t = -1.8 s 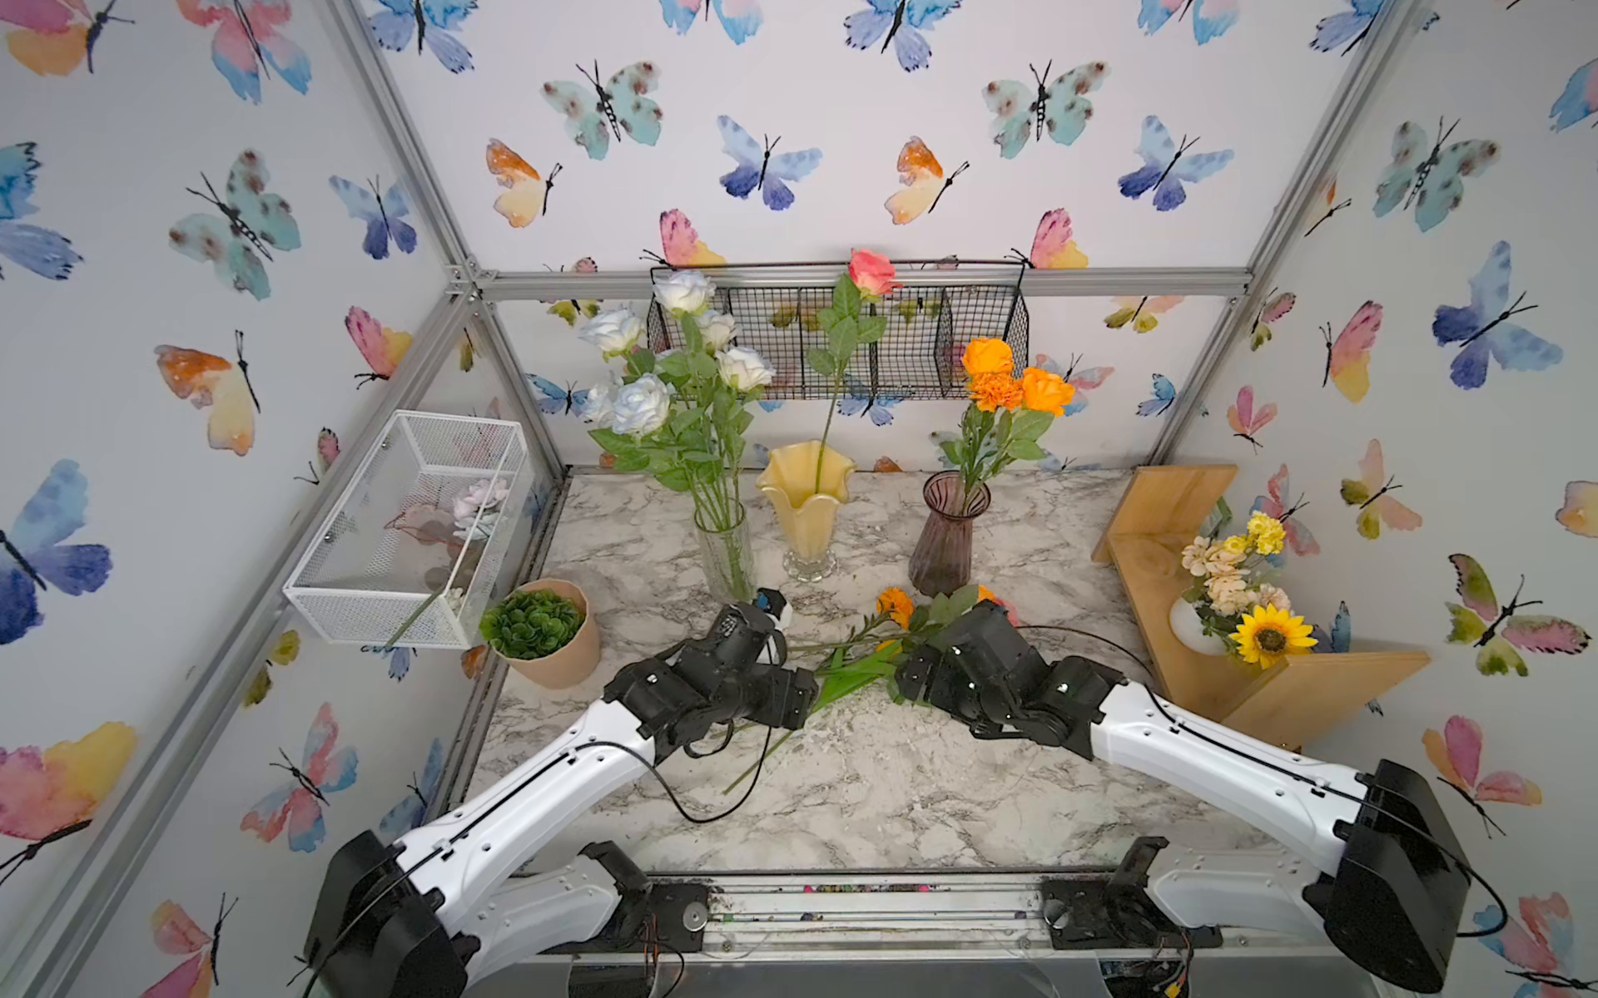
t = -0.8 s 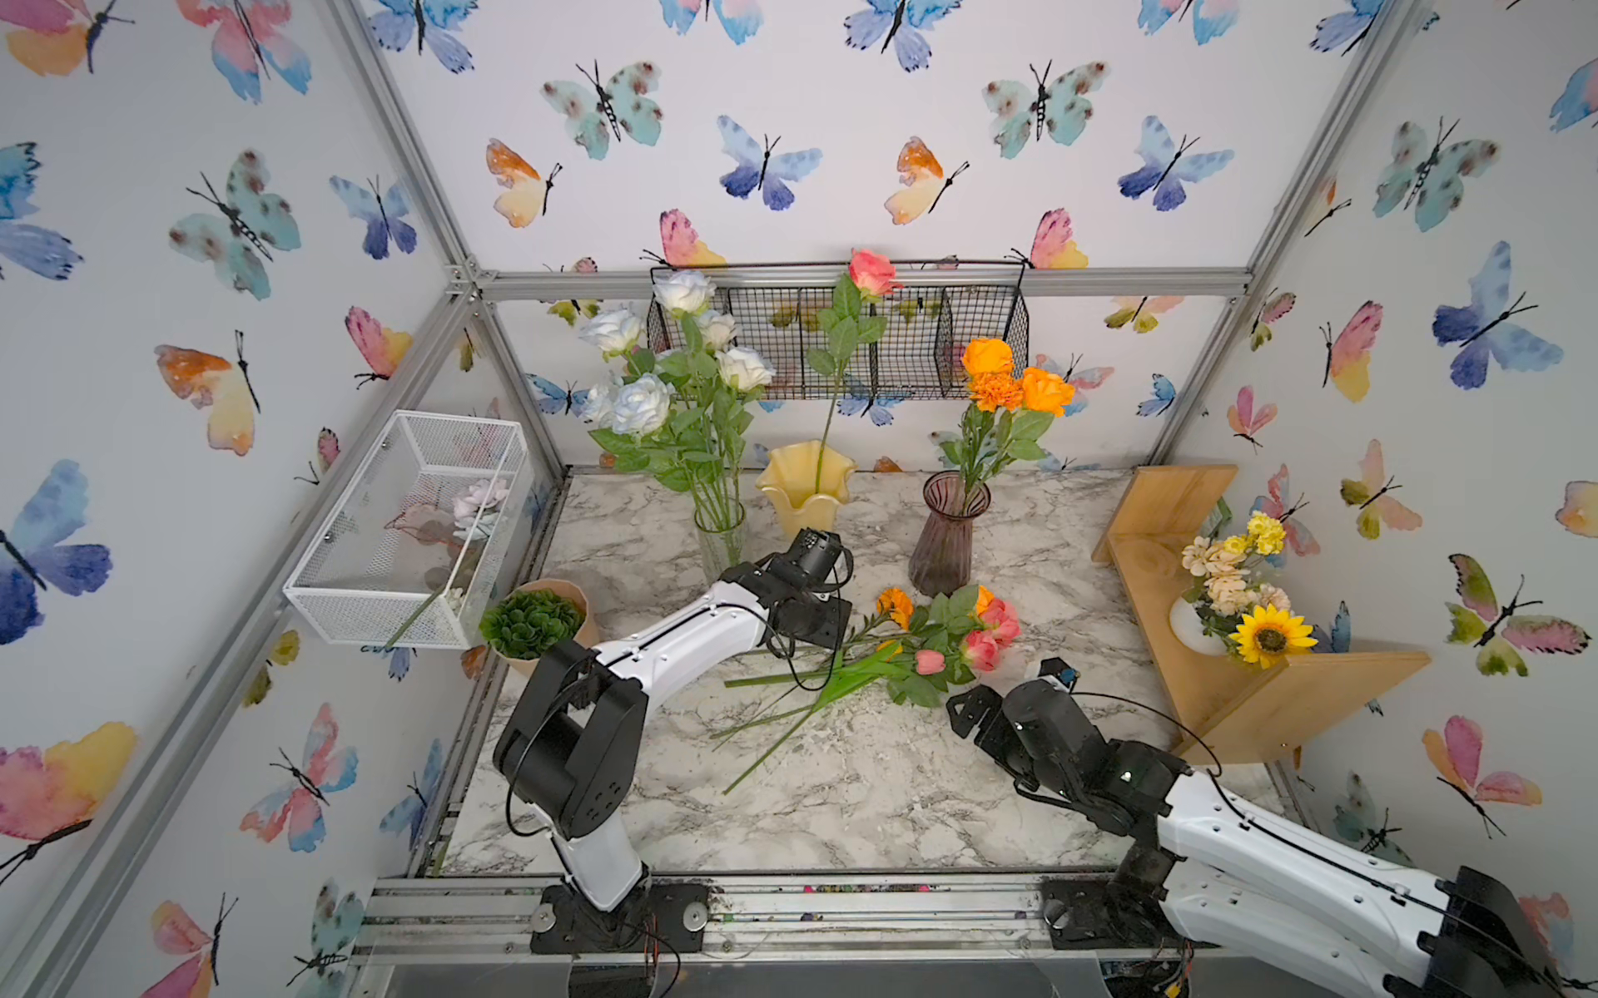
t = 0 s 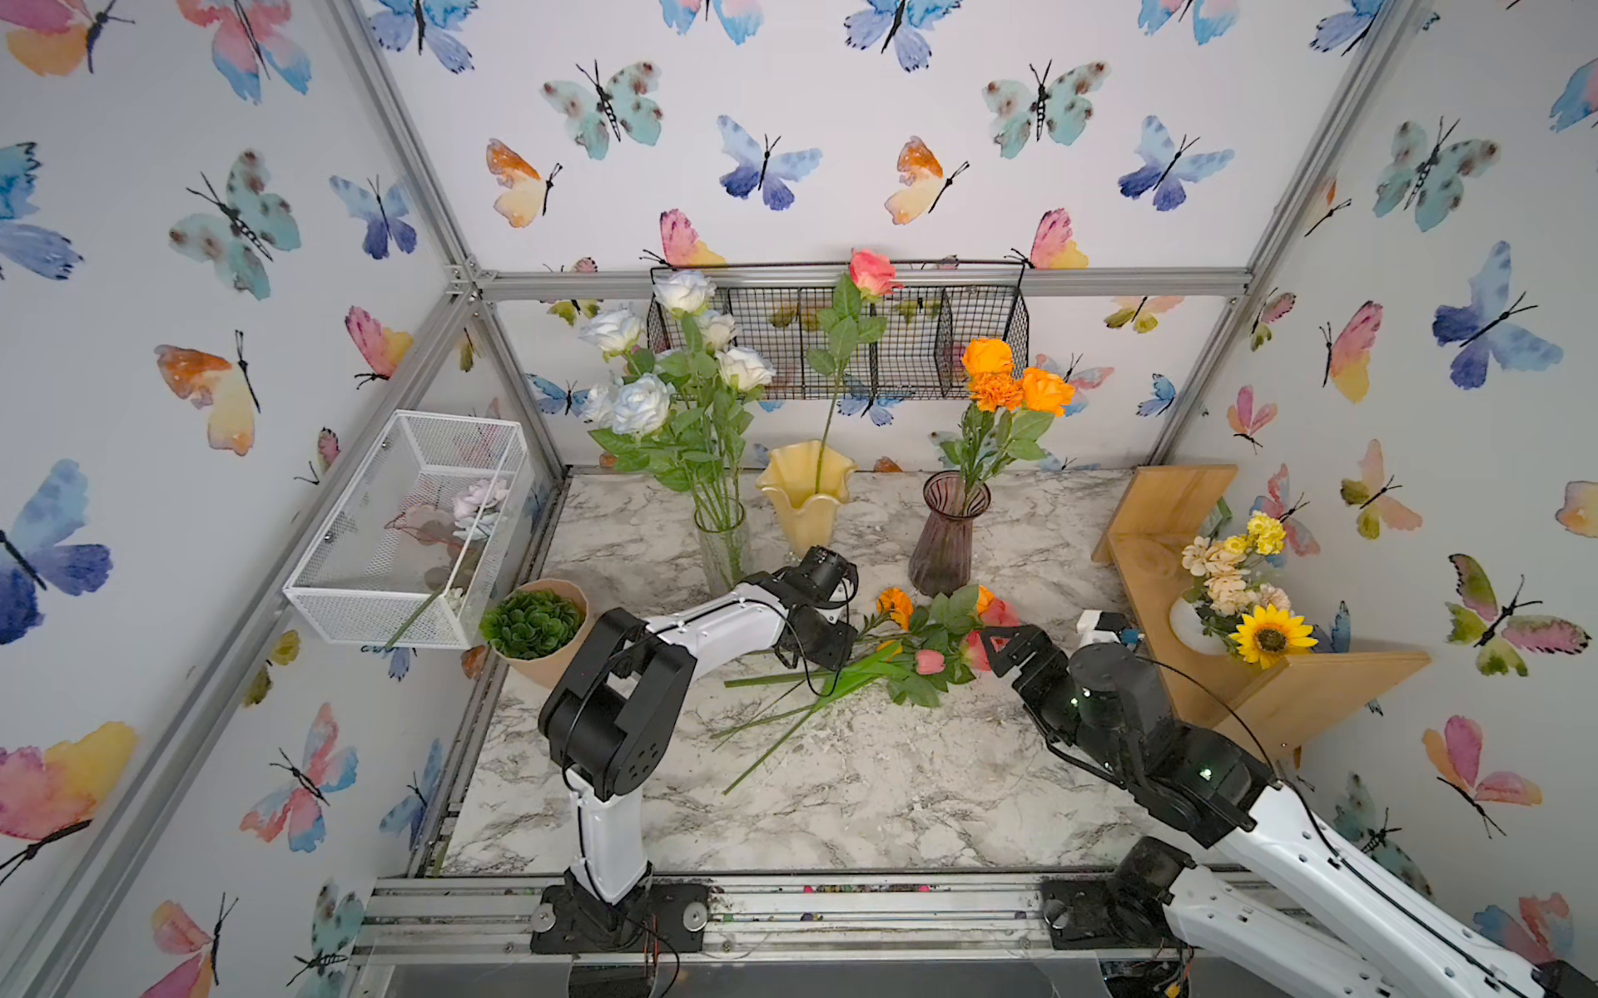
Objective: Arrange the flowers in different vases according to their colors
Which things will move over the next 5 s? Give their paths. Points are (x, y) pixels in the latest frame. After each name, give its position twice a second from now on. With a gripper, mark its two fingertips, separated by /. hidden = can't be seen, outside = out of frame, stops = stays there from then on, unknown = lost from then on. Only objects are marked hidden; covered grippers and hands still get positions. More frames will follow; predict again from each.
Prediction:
orange marigold: (854, 636) (855, 637) (856, 638) (858, 640) (859, 641) (859, 640) (859, 639) (859, 639) (861, 637) (871, 608) (879, 570)
pink rose: (919, 646) (919, 646) (919, 646) (919, 646) (919, 646) (919, 646) (919, 646) (919, 646) (919, 644) (930, 629) (941, 615)
left gripper: (844, 634)/(839, 664) (849, 634)/(850, 662) (854, 634)/(862, 660) (859, 635)/(869, 662) (860, 636)/(871, 662) (863, 618)/(877, 642) (861, 617)/(876, 638) (855, 631)/(869, 651) (862, 633)/(871, 643) (874, 604)/(881, 611) (880, 569)/(888, 575)
right gripper: (994, 669)/(979, 629) (1000, 667)/(986, 626) (1006, 664)/(993, 623) (1009, 664)/(996, 621) (1010, 664)/(998, 621) (1011, 665)/(999, 623) (1012, 666)/(1000, 624) (1015, 666)/(1003, 624) (1022, 666)/(1010, 622) (1030, 666)/(1018, 620) (1044, 668)/(1032, 616)

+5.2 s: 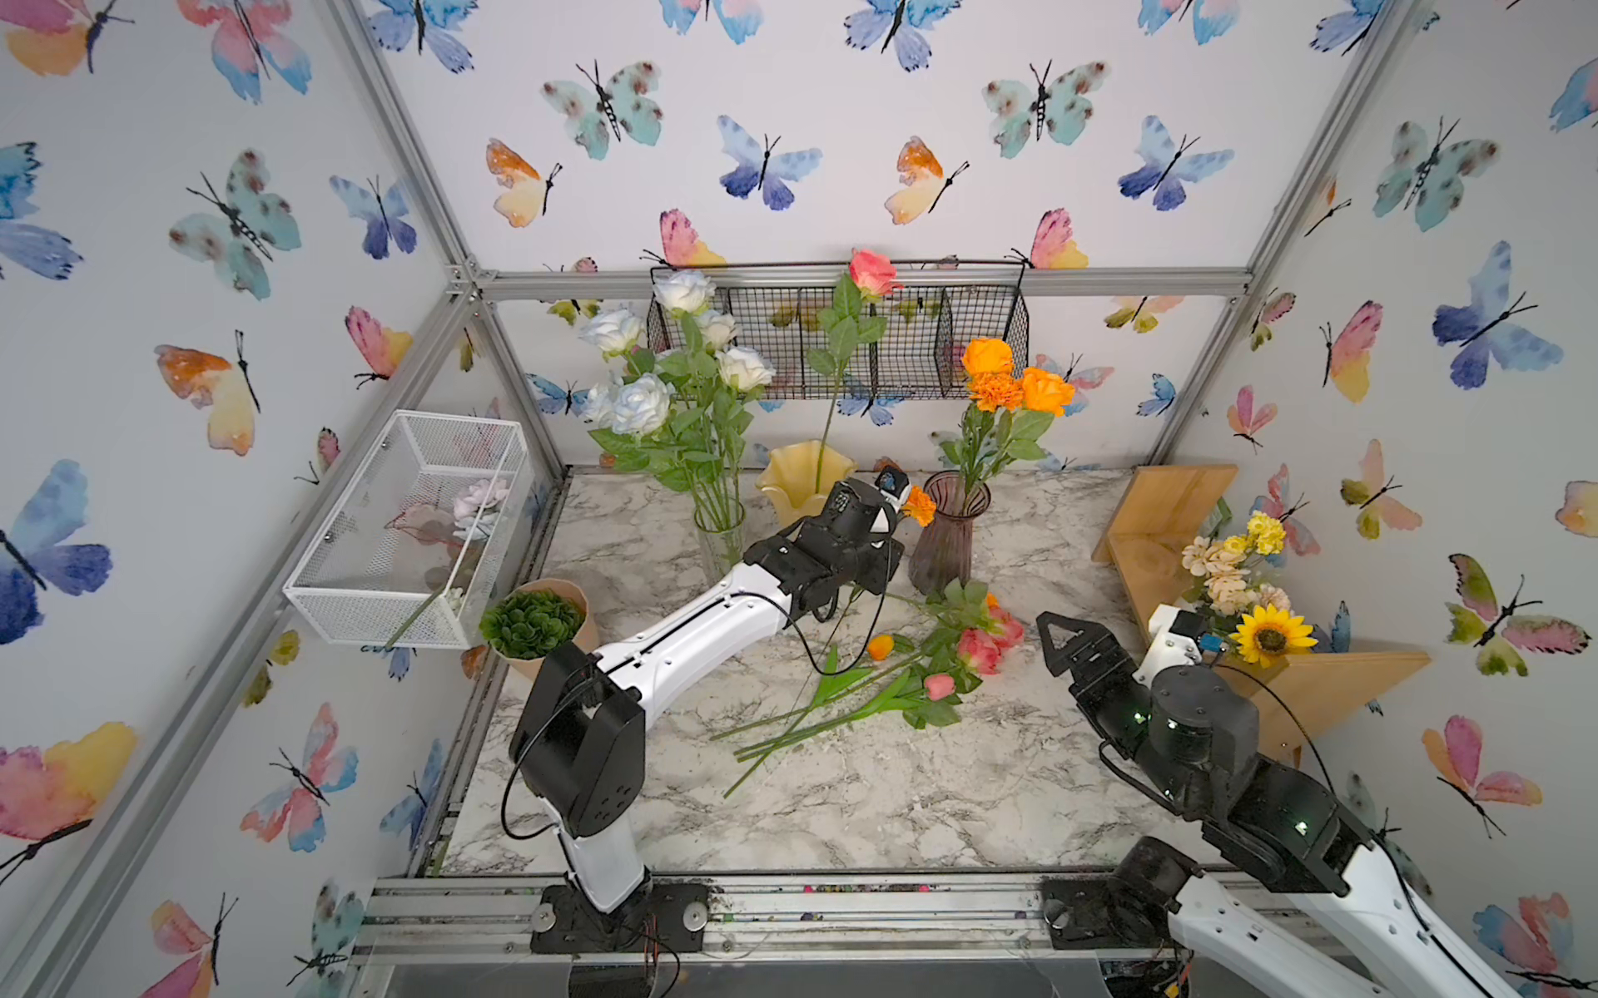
orange marigold: (881, 554) (884, 487) (869, 462) (842, 495) (826, 514) (816, 524) (802, 519) (737, 478) (715, 462) (755, 469) (834, 474)
pink rose: (944, 611) (951, 596) (924, 613) (915, 622) (909, 629) (906, 634) (934, 589) (968, 602) (972, 613) (954, 628) (934, 659)
left gripper: (881, 556)/(889, 561) (876, 506)/(886, 511) (864, 484)/(874, 487) (837, 517)/(847, 519) (819, 536)/(829, 539) (809, 544)/(819, 546) (794, 539)/(804, 541) (733, 500)/(743, 502) (711, 484)/(721, 487) (749, 488)/(759, 490) (824, 484)/(834, 487)
right gripper: (1051, 669)/(1039, 614) (1046, 669)/(1034, 614) (1003, 658)/(988, 610) (930, 646)/(933, 599) (866, 641)/(881, 586) (851, 621)/(866, 586) (881, 594)/(886, 579) (907, 618)/(910, 603) (910, 635)/(913, 620) (910, 645)/(916, 623) (931, 649)/(934, 614)

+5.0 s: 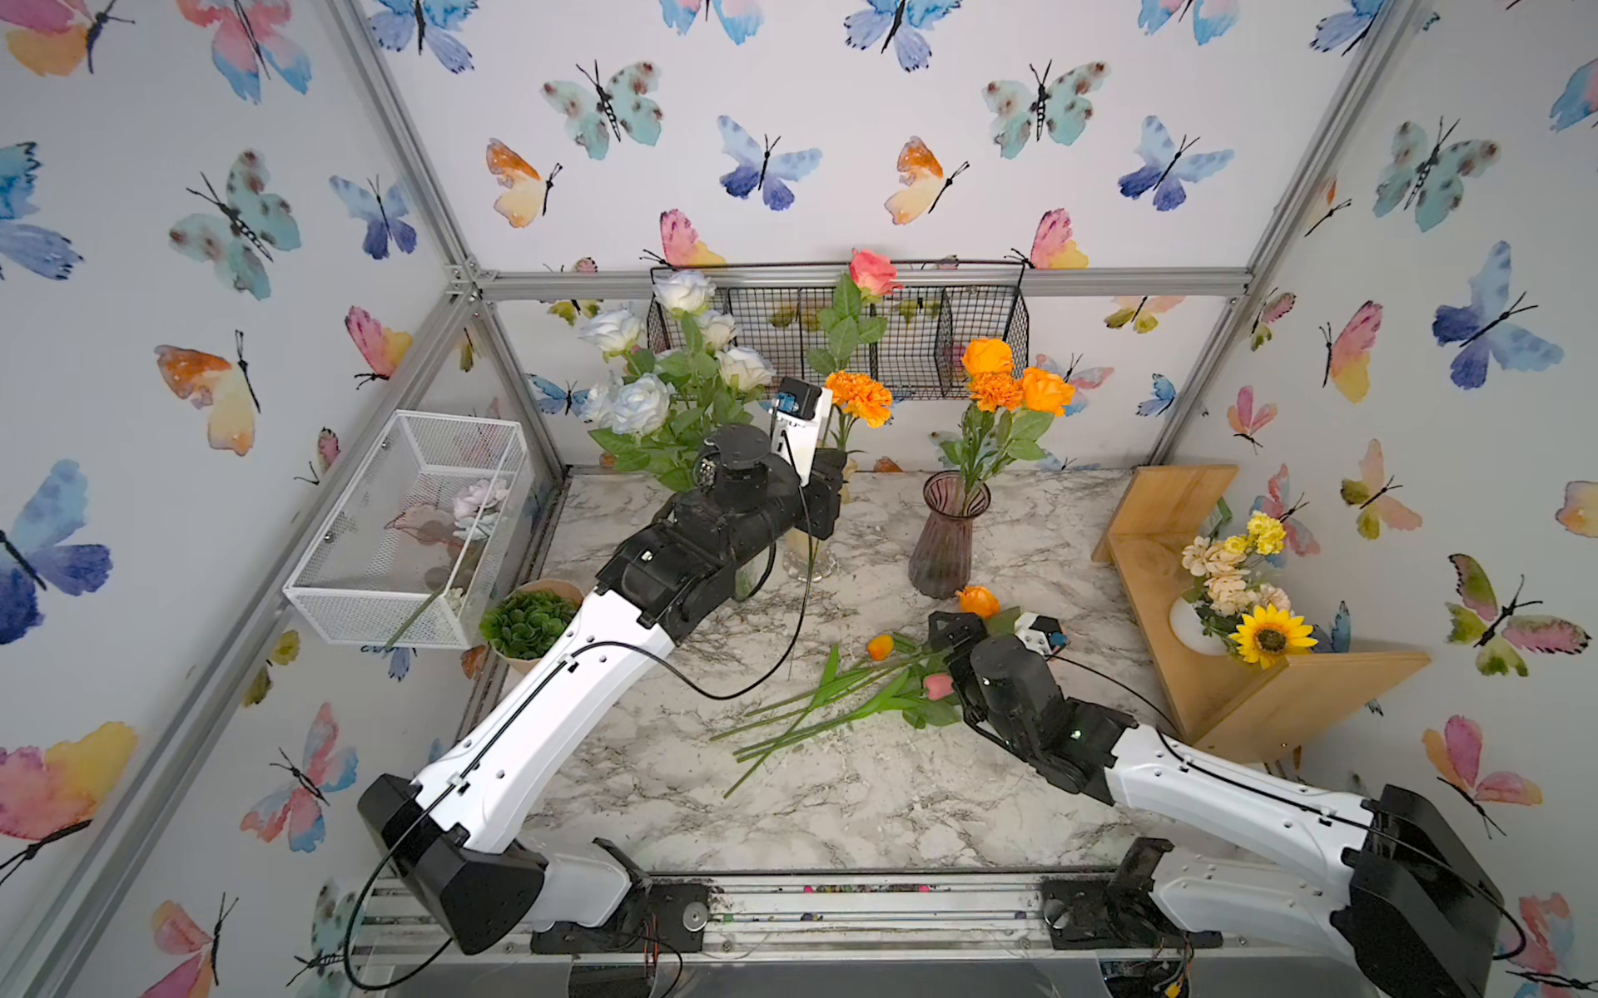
orange marigold: (834, 474) (891, 407) (954, 344) (955, 366) (951, 421) (945, 449) stops
left gripper: (824, 484)/(834, 487) (884, 407)/(894, 409) (946, 329)/(956, 332) (949, 341)/(959, 344) (944, 385)/(972, 388) (925, 399)/(989, 404) (874, 452)/(936, 457) (828, 555)/(881, 563) (886, 609)/(915, 633) (906, 636)/(923, 664) (906, 642)/(920, 668)
right gripper: (931, 649)/(934, 614) (991, 669)/(986, 629) (994, 671)/(991, 629) (991, 672)/(991, 629) (1005, 671)/(1005, 623) (1030, 670)/(1029, 614) (1025, 691)/(1019, 636) (981, 723)/(969, 678) (990, 747)/(973, 702) stops

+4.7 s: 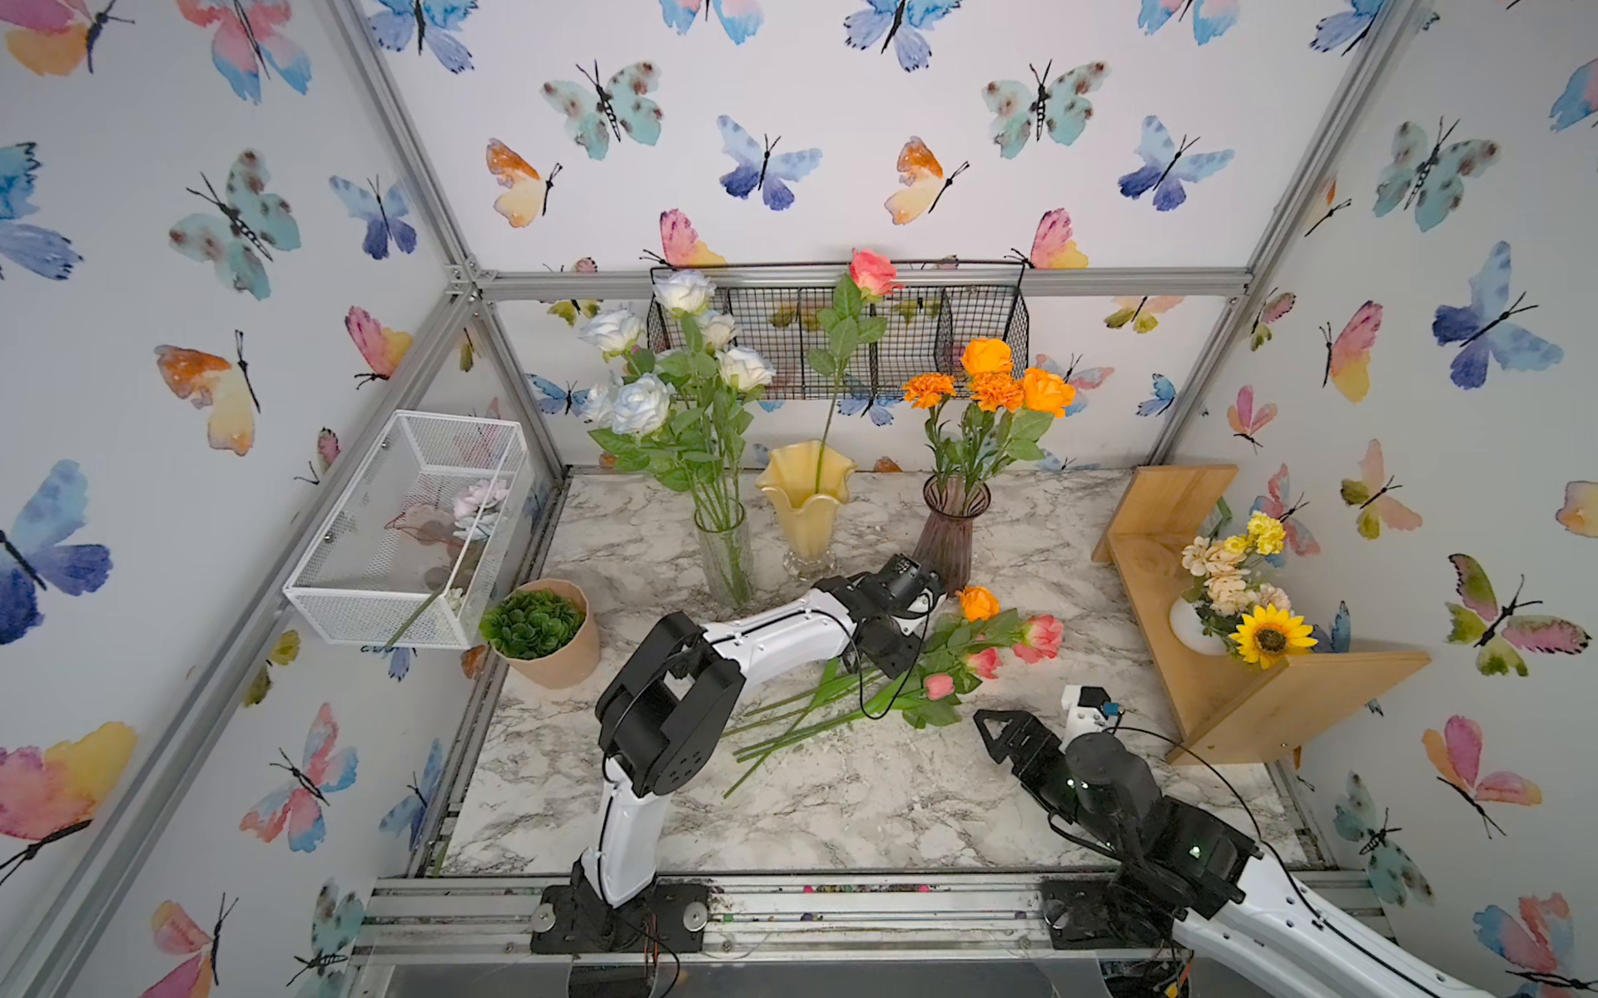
pink rose: (939, 661) (939, 661) (939, 661) (935, 652) (937, 615) (941, 537) (911, 447) (854, 350) (796, 252) (814, 369) (822, 357)
left gripper: (904, 639)/(919, 666) (907, 644)/(920, 668) (911, 650)/(921, 671) (918, 648)/(927, 662) (926, 621)/(933, 629) (914, 569)/(922, 575) (877, 514)/(887, 518) (840, 433)/(852, 435) (804, 352)/(816, 352) (811, 389)/(836, 384) (811, 354)/(876, 352)

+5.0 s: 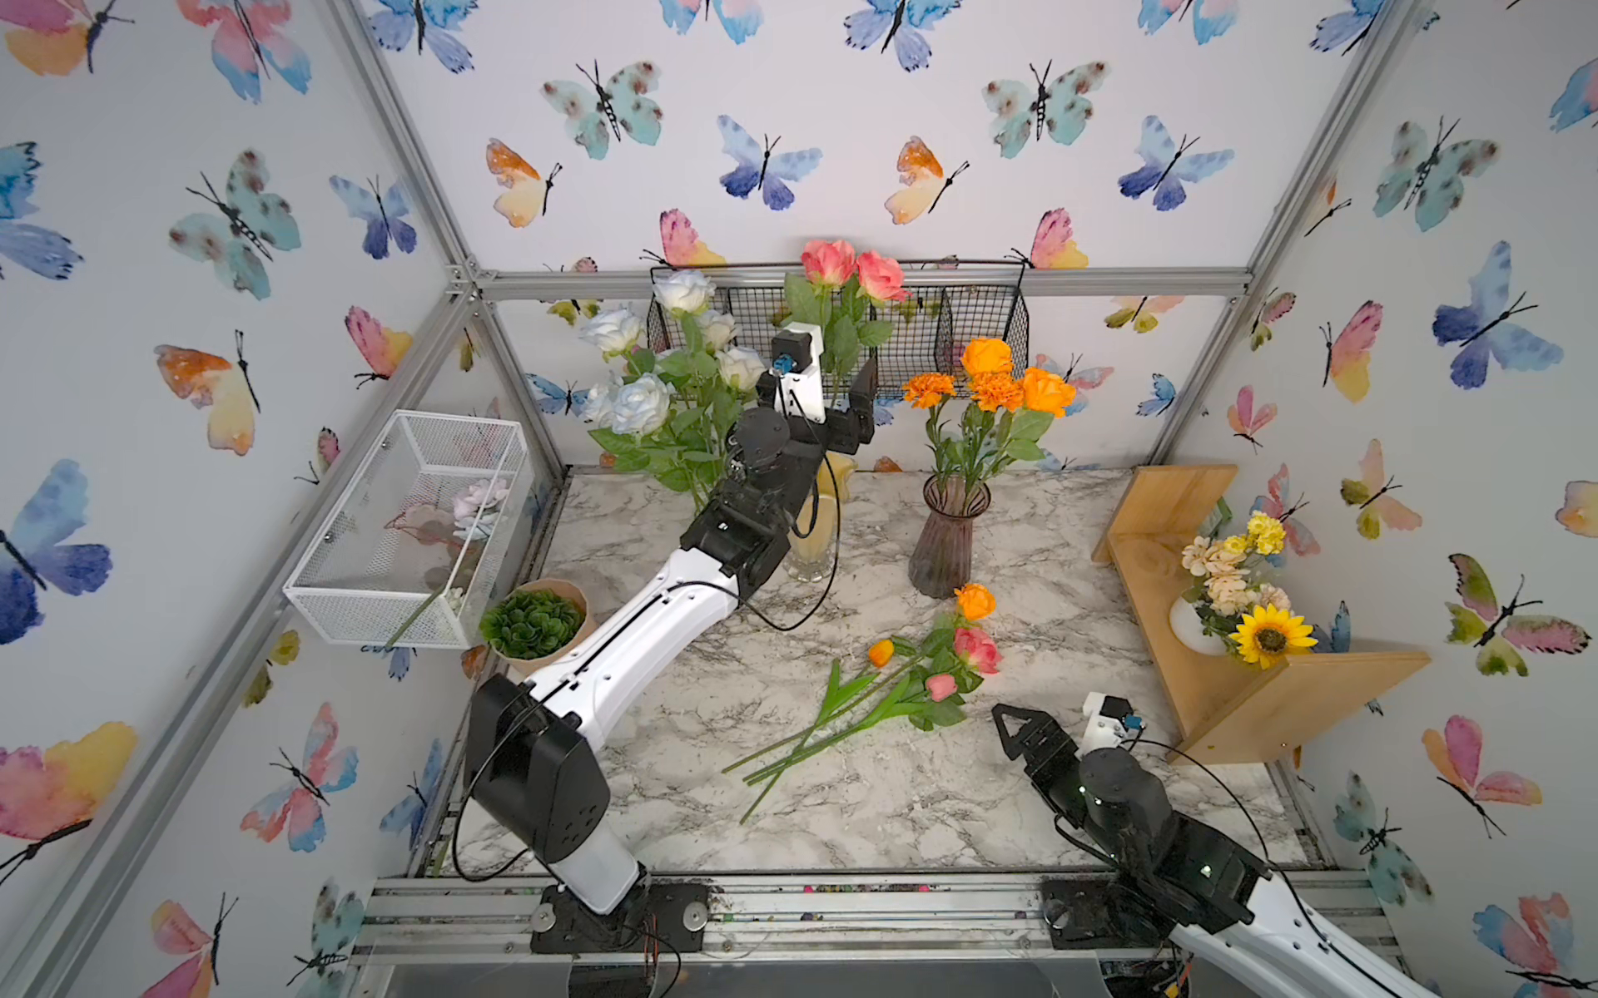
left gripper: (811, 354)/(876, 352) (732, 489)/(797, 487) (684, 602)/(746, 600) (689, 642)/(747, 642) (684, 652)/(740, 652) stops
right gripper: (1011, 753)/(996, 706) (993, 731)/(984, 691) (963, 716)/(961, 684) (901, 728)/(904, 701) (858, 746)/(863, 718) (859, 747)/(864, 718) (851, 732)/(855, 708) (850, 729)/(851, 708) (851, 726)/(850, 710) (851, 719)/(848, 707) (852, 711)/(847, 701)

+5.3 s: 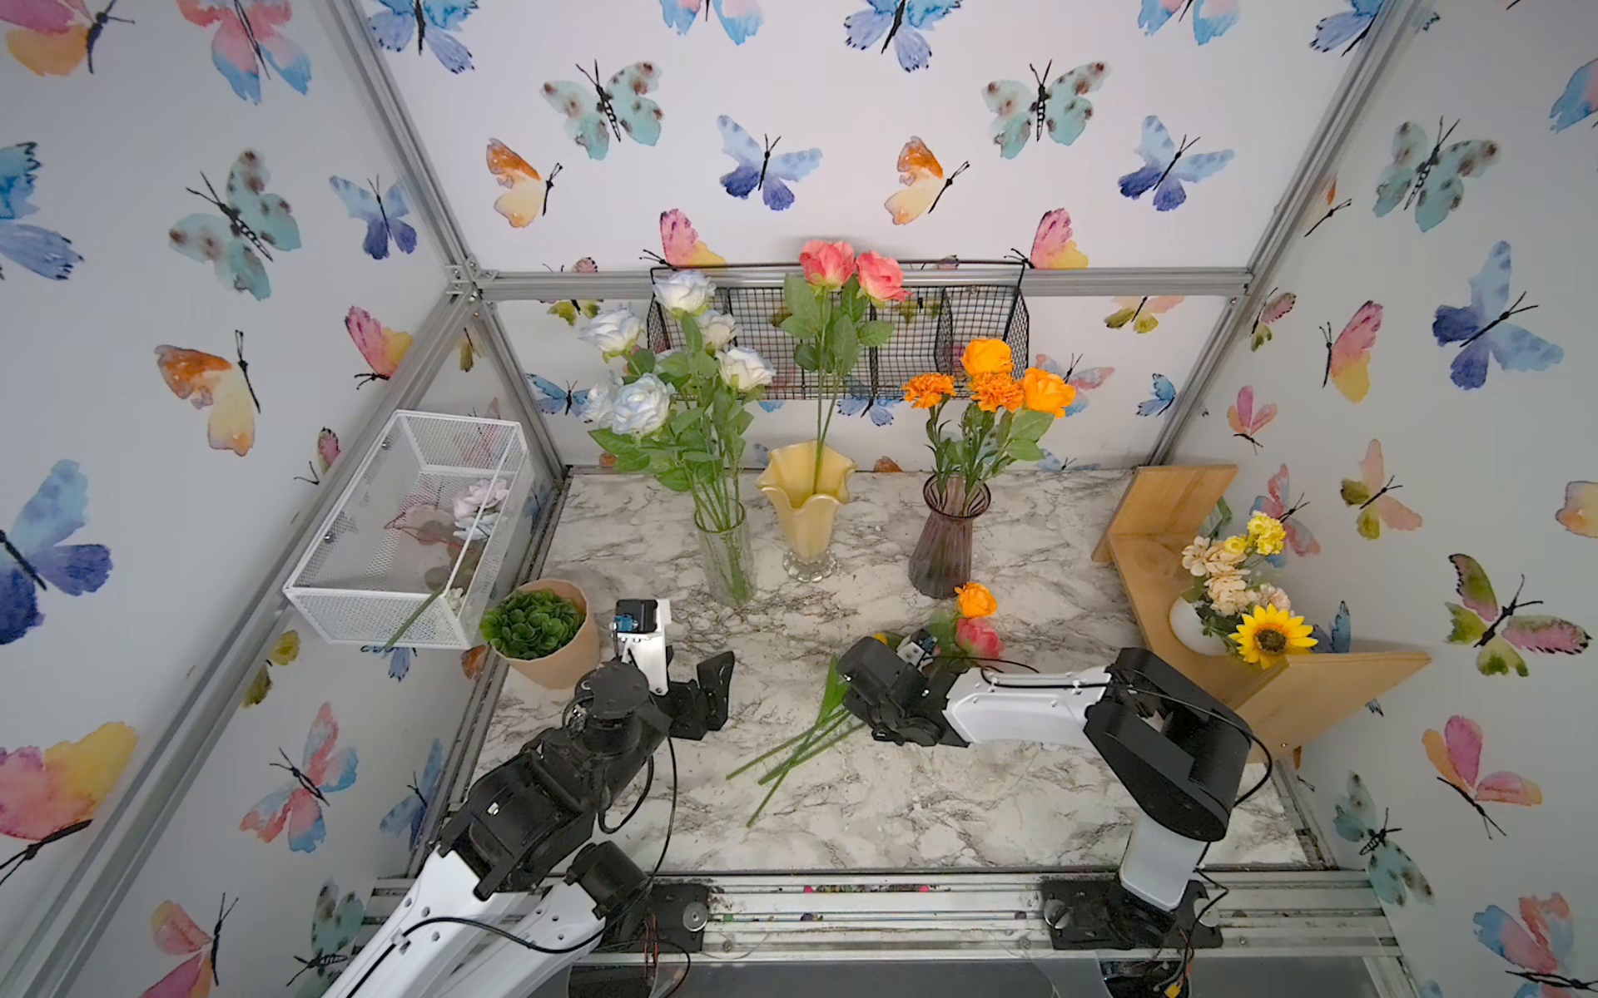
pink tulip: (866, 701) (861, 699) (874, 646) (884, 544) (855, 414) (863, 342) (819, 403) (839, 454) stops
right gripper: (854, 711)/(849, 701) (859, 699)/(851, 691) (869, 659)/(859, 654) (881, 581)/(871, 579) (854, 487)/(844, 487) (852, 419)/(842, 419) (819, 457)/(809, 457) (839, 432)/(807, 427) (946, 504)/(906, 499) (944, 666)/(951, 629) (944, 679)/(949, 641)

